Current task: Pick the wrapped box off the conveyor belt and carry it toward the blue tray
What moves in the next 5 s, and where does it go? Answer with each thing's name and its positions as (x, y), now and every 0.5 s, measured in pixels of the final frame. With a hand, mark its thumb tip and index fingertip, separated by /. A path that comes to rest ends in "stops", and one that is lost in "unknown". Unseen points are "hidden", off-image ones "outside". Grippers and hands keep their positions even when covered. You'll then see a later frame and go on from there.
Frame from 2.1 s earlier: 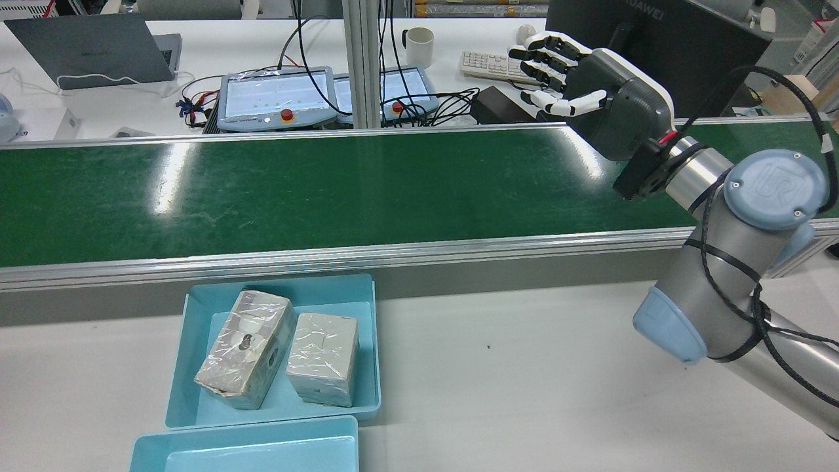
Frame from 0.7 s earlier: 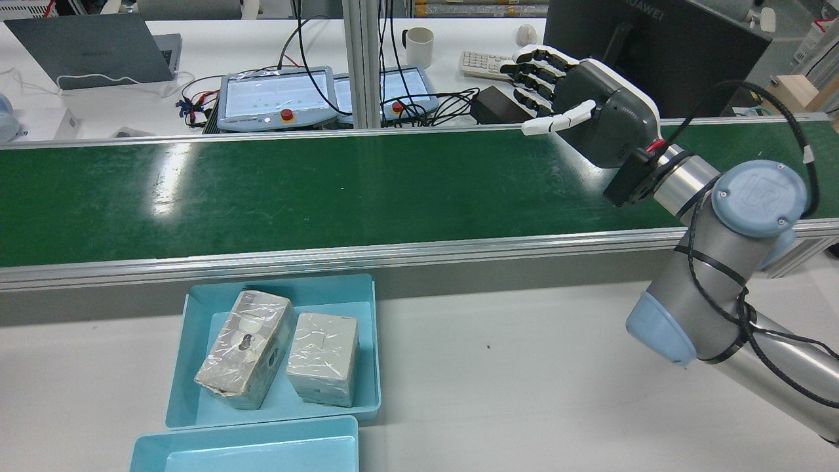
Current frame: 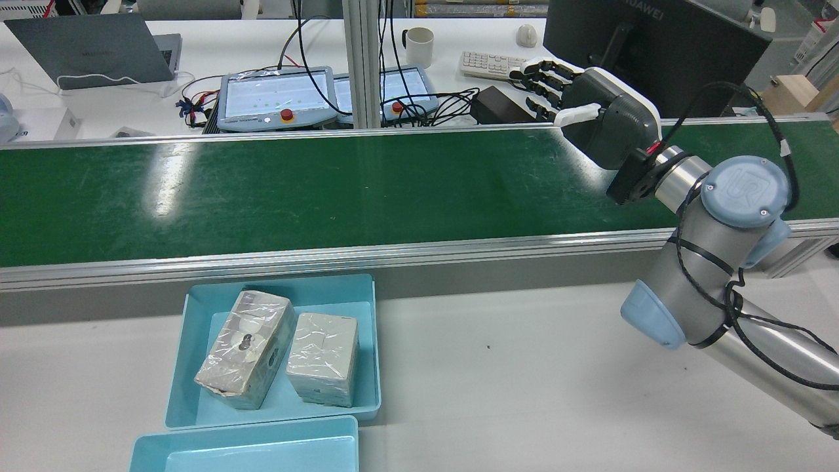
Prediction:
plastic-wrapped white box: hidden hidden hidden hidden hidden (2, 167) (7, 162) (13, 157) (22, 153) (35, 149) (49, 146)
five-fingered robot hand: (554, 121)/(522, 71) (513, 110)/(504, 58) (500, 112)/(492, 64) (490, 113)/(482, 63) (488, 110)/(482, 57) (493, 106)/(486, 54) (502, 94)/(495, 43) (512, 82)/(504, 32) (515, 76)/(508, 27) (513, 77)/(507, 29) (510, 81)/(504, 32)

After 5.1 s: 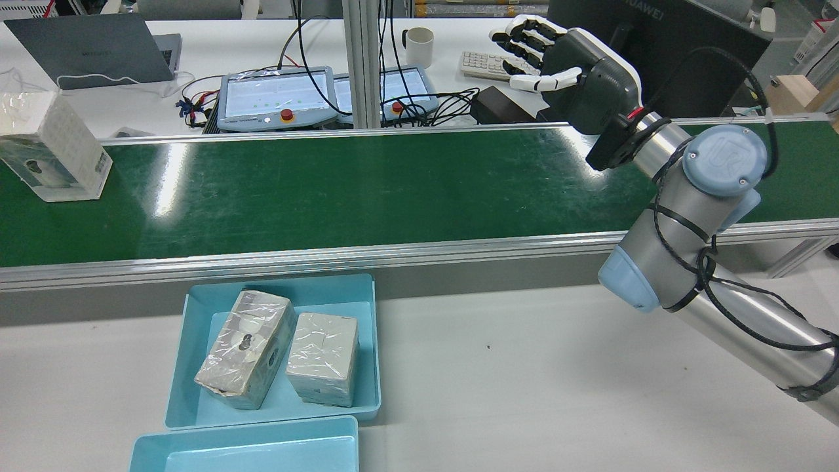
plastic-wrapped white box: (51, 146) (67, 144) (89, 144) (112, 142) (133, 142) (155, 141) (177, 140) (198, 139) (219, 138) (239, 137) (259, 136)
five-fingered robot hand: (510, 81)/(503, 33) (503, 99)/(497, 53) (517, 103)/(509, 54) (516, 114)/(506, 58) (514, 113)/(507, 61) (515, 111)/(506, 60) (513, 112)/(503, 59) (509, 116)/(499, 64) stops

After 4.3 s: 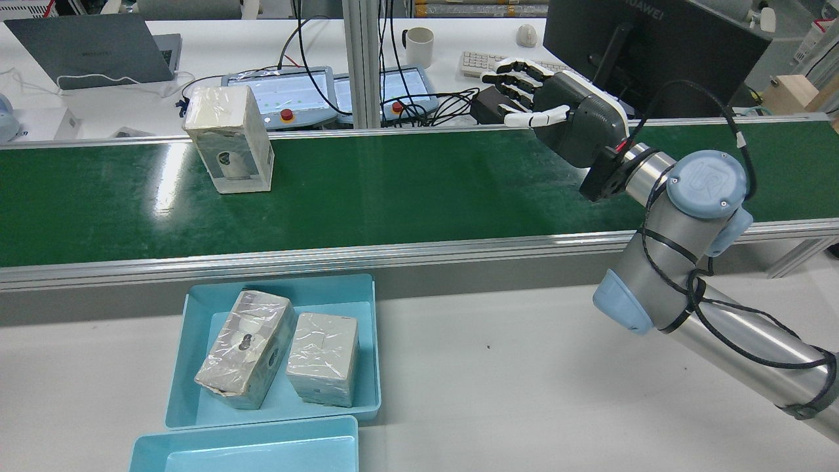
plastic-wrapped white box: (229, 138) (250, 137) (270, 136) (290, 135) (311, 135) (332, 134) (351, 134) (372, 132) (392, 131) (412, 131) (431, 130)
five-fingered robot hand: (505, 121)/(496, 69) (505, 120)/(496, 69) (505, 119)/(496, 69) (505, 118)/(497, 68) (503, 119)/(496, 69) (506, 128)/(498, 77) (502, 132)/(494, 83) (490, 131)/(483, 83) stops

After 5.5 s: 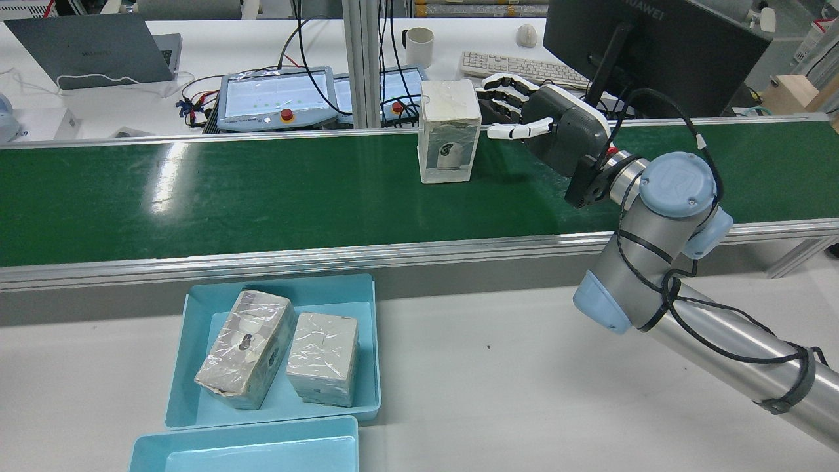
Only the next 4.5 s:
plastic-wrapped white box: (448, 130) (466, 129) (484, 129) (496, 129) (504, 127) (445, 137) (342, 191) (289, 237) (235, 282) (207, 305)
five-fingered robot hand: (488, 132)/(482, 84) (488, 132)/(482, 84) (488, 131)/(482, 84) (493, 135)/(491, 83) (502, 133)/(505, 71) (442, 142)/(442, 70) (333, 206)/(333, 123) (275, 259)/(271, 171) (217, 313)/(209, 220) (186, 341)/(177, 245)

